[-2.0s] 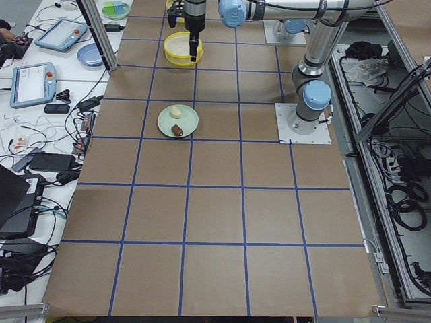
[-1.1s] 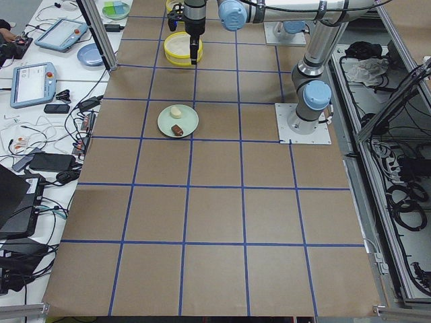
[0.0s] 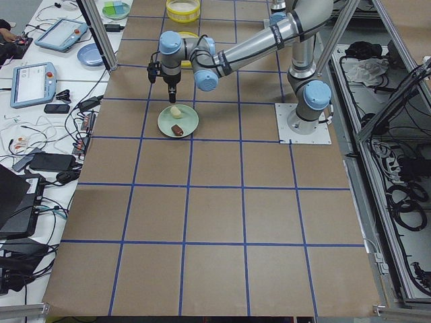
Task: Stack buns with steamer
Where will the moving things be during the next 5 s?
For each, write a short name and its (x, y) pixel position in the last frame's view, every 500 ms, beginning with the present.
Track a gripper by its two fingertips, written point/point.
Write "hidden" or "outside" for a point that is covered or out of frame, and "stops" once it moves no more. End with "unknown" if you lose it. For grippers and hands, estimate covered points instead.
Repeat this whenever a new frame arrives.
pale yellow bun: (176, 112) (176, 112) (176, 112) (176, 112) (173, 91) (170, 69) (173, 59) (176, 50) (176, 49) hidden hidden
yellow steamer tier: (183, 9) (183, 9) (183, 9) (183, 9) (183, 9) (183, 9) (185, 6) (186, 3) (186, 1) (184, 11) (181, 22)
robot's left gripper: (173, 103)/(172, 88) (174, 115)/(173, 100) (176, 119)/(175, 106) (176, 118)/(176, 112) (169, 102)/(169, 99) (170, 67)/(170, 65) (178, 48)/(178, 47) (185, 49)/(184, 47) (187, 52)/(181, 39) (179, 49)/(172, 33) (174, 72)/(172, 55)
robot's right gripper: outside outside outside (185, 2)/outside (185, 2)/outside (185, 0)/outside outside outside outside outside (184, 8)/(184, 7)

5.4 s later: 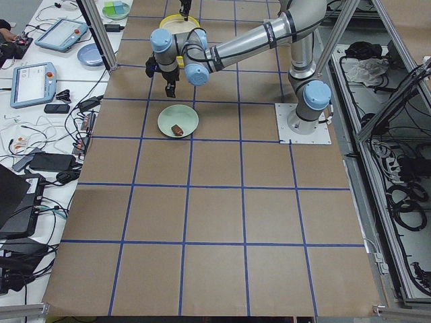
brown bun: (177, 130) (177, 130) (177, 130) (177, 130) (177, 130) (175, 124) (172, 108) (168, 90) (168, 63) (172, 48) (176, 36)
yellow steamer tier: (180, 30) (181, 33) (182, 36) stops
robot's left gripper: (174, 97)/(177, 81) (174, 123)/(183, 110) (169, 131)/(181, 119) (171, 134)/(182, 123) (174, 134)/(181, 127) (174, 127)/(175, 125) (168, 107)/(169, 105) (167, 91)/(167, 90) (167, 65)/(167, 64) (170, 41)/(169, 39) (180, 33)/(179, 31)
robot's right gripper: (187, 22)/(187, 21) (189, 26)/(189, 25) (189, 26)/(189, 25) (190, 28)/(191, 27) (189, 27)/(190, 26) (189, 27)/(189, 26) (189, 27)/(189, 26) (188, 28)/(189, 27) (186, 30)/(189, 24) (184, 20)/(190, 12) (192, 1)/outside

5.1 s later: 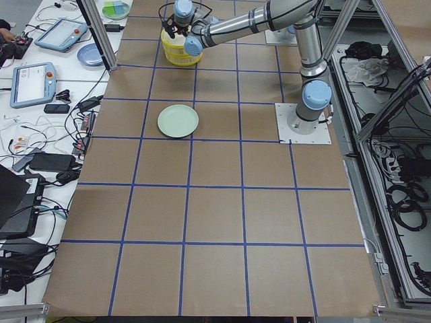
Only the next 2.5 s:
robot's left gripper: (181, 33)/(180, 31) (185, 35)/(178, 24) (183, 35)/(175, 19) (179, 40)/(174, 22) (178, 58)/(178, 41) (188, 67)/(190, 54)

